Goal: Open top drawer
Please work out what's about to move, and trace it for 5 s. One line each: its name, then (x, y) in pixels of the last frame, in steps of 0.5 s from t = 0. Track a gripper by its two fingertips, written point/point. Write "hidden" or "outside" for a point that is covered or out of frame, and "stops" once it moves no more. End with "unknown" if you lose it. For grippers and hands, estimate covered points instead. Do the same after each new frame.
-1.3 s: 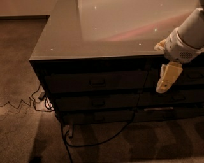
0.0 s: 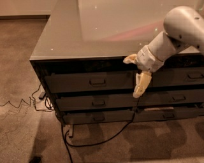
gray drawer: (96, 77) (96, 77) (96, 77) (96, 77) (96, 77) (96, 77) (96, 77) (96, 77) (96, 77) (96, 79) (97, 86)
green chip bag: (98, 64) (98, 64) (98, 64) (98, 64) (98, 64) (98, 64) (98, 64) (98, 64) (98, 64) (98, 67) (98, 74)
robot gripper: (124, 61)/(135, 96) (121, 63)/(131, 97) (118, 64)/(126, 98) (116, 66)/(122, 98) (118, 67)/(121, 98) (121, 69)/(121, 98) (121, 69)/(120, 97) (121, 69)/(118, 96) (120, 71)/(118, 96) (120, 76)/(119, 96) (123, 85)/(123, 97)

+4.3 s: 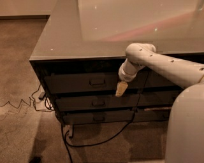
gray drawer: (96, 77) (97, 84) (97, 90) (97, 89) (97, 88) (97, 85) (97, 83) (97, 83) (97, 83) (97, 85) (97, 89)
green chip bag: (98, 64) (98, 72) (98, 80) (97, 78) (97, 77) (97, 74) (97, 72) (97, 72) (97, 72) (97, 74) (98, 78)
robot gripper: (120, 73)/(118, 96) (122, 82)/(122, 97) (125, 91)/(126, 98) (125, 90)/(126, 96) (125, 89)/(125, 93) (125, 81)/(126, 95) (126, 72)/(127, 102) (126, 72)/(127, 103) (123, 74)/(126, 103) (122, 82)/(125, 101) (126, 91)/(127, 98)

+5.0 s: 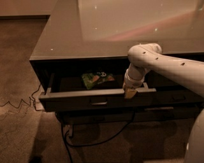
robot gripper: (126, 91)/(127, 98) (128, 95)/(129, 101) (126, 94)/(128, 99) (123, 88)/(126, 99) (120, 75)/(128, 106) (120, 75)/(128, 107) (120, 77)/(129, 110) (123, 82)/(132, 111) (126, 88)/(132, 107) (130, 94)/(133, 103) (132, 98)/(134, 104)

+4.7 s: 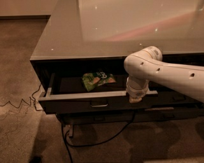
gray drawer: (98, 91) (98, 93) (98, 95) stops
green chip bag: (98, 80) (98, 82) (98, 84) stops
robot gripper: (131, 96)/(133, 102) (132, 99)/(134, 104) (134, 101)/(136, 106) (134, 103)/(136, 108) (133, 103)/(135, 109) (130, 95)/(137, 113) (125, 83)/(137, 114) (121, 75)/(134, 110) (122, 84)/(129, 101) (124, 92)/(126, 95) (123, 90)/(125, 92)

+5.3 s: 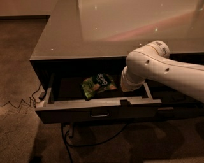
gray drawer: (98, 96) (98, 96) (98, 96) (98, 96) (98, 97) (99, 100) (99, 102) (99, 104) (99, 106) (99, 109) (99, 111)
green chip bag: (98, 86) (98, 86) (98, 86) (98, 86) (98, 86) (99, 89) (99, 91) (99, 94) (99, 96) (99, 99) (99, 101)
robot gripper: (122, 89)/(124, 91) (120, 91)/(122, 94) (117, 94)/(119, 96) (115, 95)/(116, 97) (116, 97)/(118, 100) (120, 101)/(122, 104) (122, 102)/(124, 104) (125, 106)/(127, 109) (128, 111)/(130, 114) (128, 113)/(130, 115) (130, 116)/(132, 119)

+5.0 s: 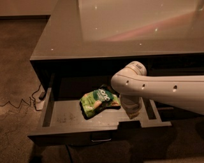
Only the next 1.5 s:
gray drawer: (99, 111) (99, 111) (99, 111) (100, 117)
green chip bag: (99, 101) (99, 101) (99, 101) (100, 109)
robot gripper: (130, 116)/(132, 119) (130, 116)/(132, 119) (130, 116)/(132, 119) (124, 102)/(139, 128)

